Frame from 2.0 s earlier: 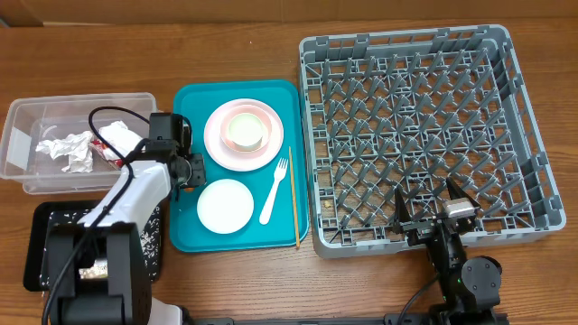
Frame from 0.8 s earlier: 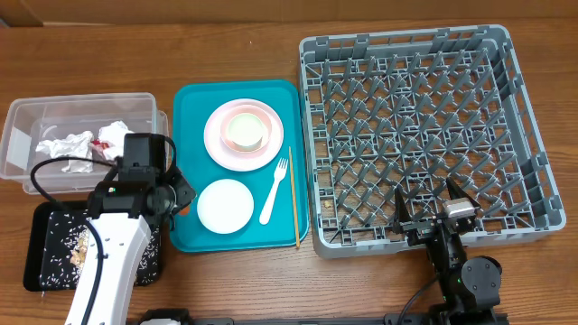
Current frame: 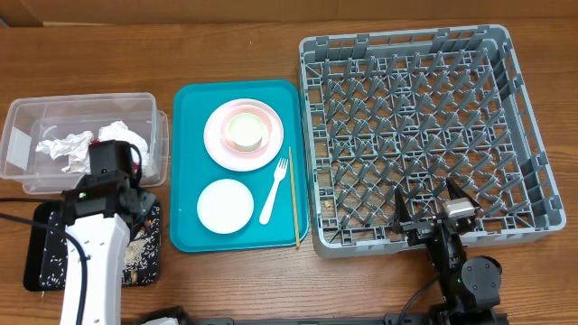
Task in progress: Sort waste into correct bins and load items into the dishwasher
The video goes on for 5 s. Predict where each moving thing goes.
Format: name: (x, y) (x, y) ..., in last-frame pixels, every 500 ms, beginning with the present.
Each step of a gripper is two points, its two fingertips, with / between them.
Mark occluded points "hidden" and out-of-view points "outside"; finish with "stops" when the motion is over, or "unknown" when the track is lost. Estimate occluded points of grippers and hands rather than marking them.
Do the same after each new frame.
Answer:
orange carrot: (123, 212) hidden hidden (114, 231) (114, 231) (114, 231) hidden hidden hidden (114, 231) (114, 231)
white cup: (245, 131) (245, 131) (245, 131) (245, 131) (245, 131) (245, 131) (245, 131) (246, 130) (246, 133) (244, 134) (246, 147)
robot's left gripper: (126, 224)/(132, 214) (115, 230)/(119, 220) (116, 241)/(119, 231) (114, 244)/(121, 225) (161, 180)/(167, 176) (197, 175)/(218, 170) (206, 152)/(223, 145) (218, 135)/(235, 129) (232, 140)/(235, 139) (223, 127)/(223, 127) (232, 153)/(233, 153)

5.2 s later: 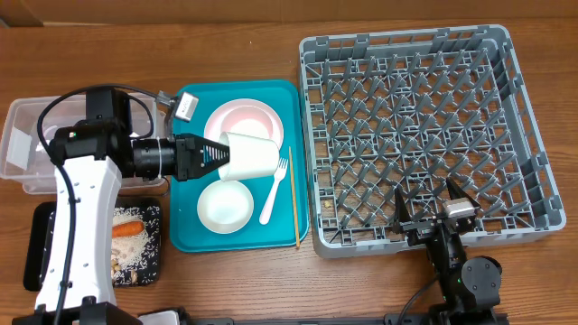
white cup: (248, 156) (250, 156) (261, 160) (288, 174) (313, 182) (335, 187) (343, 189) (348, 191) (352, 192) stops
robot's left gripper: (235, 152)/(235, 152) (239, 149)/(239, 149) (239, 148)/(239, 148) (280, 163)/(280, 163) (301, 173)/(301, 173) (328, 174)/(328, 174) (344, 182)/(344, 182) (344, 180)/(344, 180) (344, 180)/(344, 180) (344, 181)/(344, 181) (334, 171)/(339, 177)
robot's right gripper: (398, 190)/(447, 179) (397, 189)/(442, 181) (354, 246)/(365, 203) (348, 239)/(349, 198) (352, 245)/(350, 196) (352, 245)/(350, 196) (355, 241)/(355, 188) (352, 220)/(352, 183) (352, 224)/(353, 181) (354, 217)/(355, 181) (354, 213)/(356, 179)

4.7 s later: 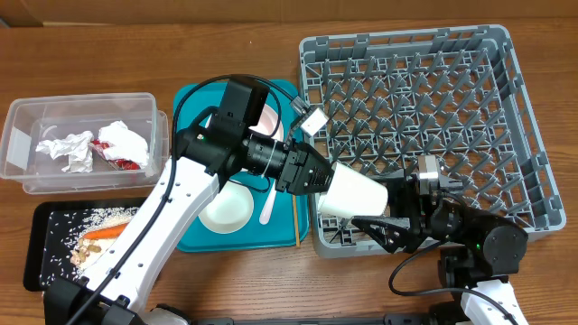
white cup: (352, 192) (352, 185) (367, 163) (407, 127) (430, 121) (422, 134) (417, 140) (412, 145) (411, 142) stops
robot's left gripper: (341, 178)/(344, 183) (321, 163)/(326, 168) (291, 150)/(299, 152) (272, 158)/(283, 159) (266, 157)/(279, 158) (266, 157)/(278, 158) (264, 158)/(277, 160) (262, 159)/(276, 160) (262, 159)/(276, 160) (241, 170)/(257, 170) (210, 180)/(230, 180)
robot's right gripper: (354, 217)/(355, 181) (354, 208)/(357, 175) (364, 184)/(369, 160) (403, 138)/(415, 134) (421, 135)/(451, 134) (412, 139)/(441, 138) (410, 139)/(438, 138) (403, 148)/(429, 147) (395, 140)/(440, 139) (375, 146)/(416, 149) (357, 150)/(393, 155)

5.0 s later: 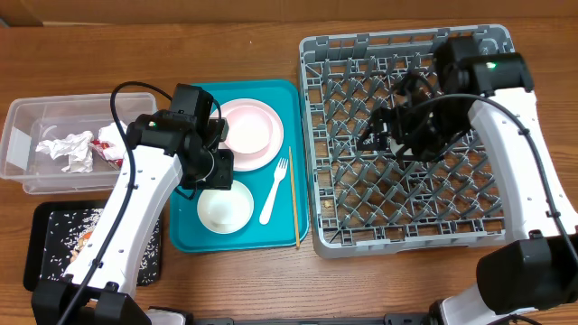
white bowl: (225, 206) (225, 206) (225, 206) (225, 200) (228, 193) (242, 179) (254, 170) (259, 170) stops
robot's left gripper: (210, 180)/(230, 180) (201, 192)/(220, 191) (196, 199)/(215, 198) (193, 199)/(210, 197) (204, 198)/(204, 198) (218, 177)/(218, 177) (237, 173)/(237, 173) (246, 175)/(246, 175) (236, 168)/(236, 168) stops
robot's right gripper: (357, 150)/(393, 155) (313, 176)/(349, 169) (295, 192)/(331, 179) (294, 193)/(330, 180) (296, 192)/(332, 178) (291, 175)/(317, 167) (275, 168)/(298, 161) (275, 164)/(296, 159) (288, 169)/(307, 164) (286, 165)/(298, 162) (288, 164)/(289, 164)

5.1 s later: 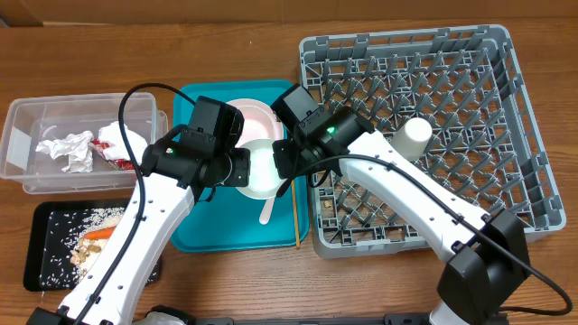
white bowl: (261, 169) (265, 164) (301, 90) (381, 40) (405, 38) (400, 55) (398, 59) (397, 58) (395, 59) (386, 67) (374, 80)
robot's left gripper: (234, 167)/(235, 167) (222, 163)/(241, 164) (196, 131)/(247, 132) stops
robot's right gripper: (289, 164)/(289, 164) (291, 162)/(292, 162) (337, 92)/(338, 92) (443, 38)/(443, 38) (423, 44)/(423, 44) (423, 55)/(423, 55) (421, 55)/(421, 55) (420, 55)/(420, 55) (416, 55)/(416, 55) (389, 63)/(398, 58) (362, 77)/(390, 56)

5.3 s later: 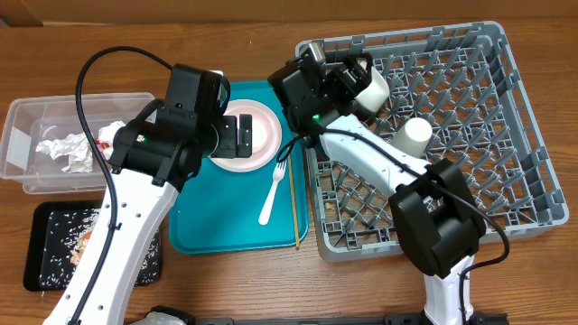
white bowl: (367, 88) (366, 88) (365, 88) (365, 88) (363, 92) (360, 97) hidden (363, 96) stops
robot's right gripper: (344, 82)/(371, 60) (358, 65)/(390, 53) (410, 65)/(410, 65) (385, 79)/(385, 79) (377, 85)/(377, 85) (364, 100)/(365, 100) (313, 128)/(333, 125) (306, 136)/(327, 130) (300, 148)/(320, 142) (301, 143)/(315, 139) (305, 141)/(314, 138)

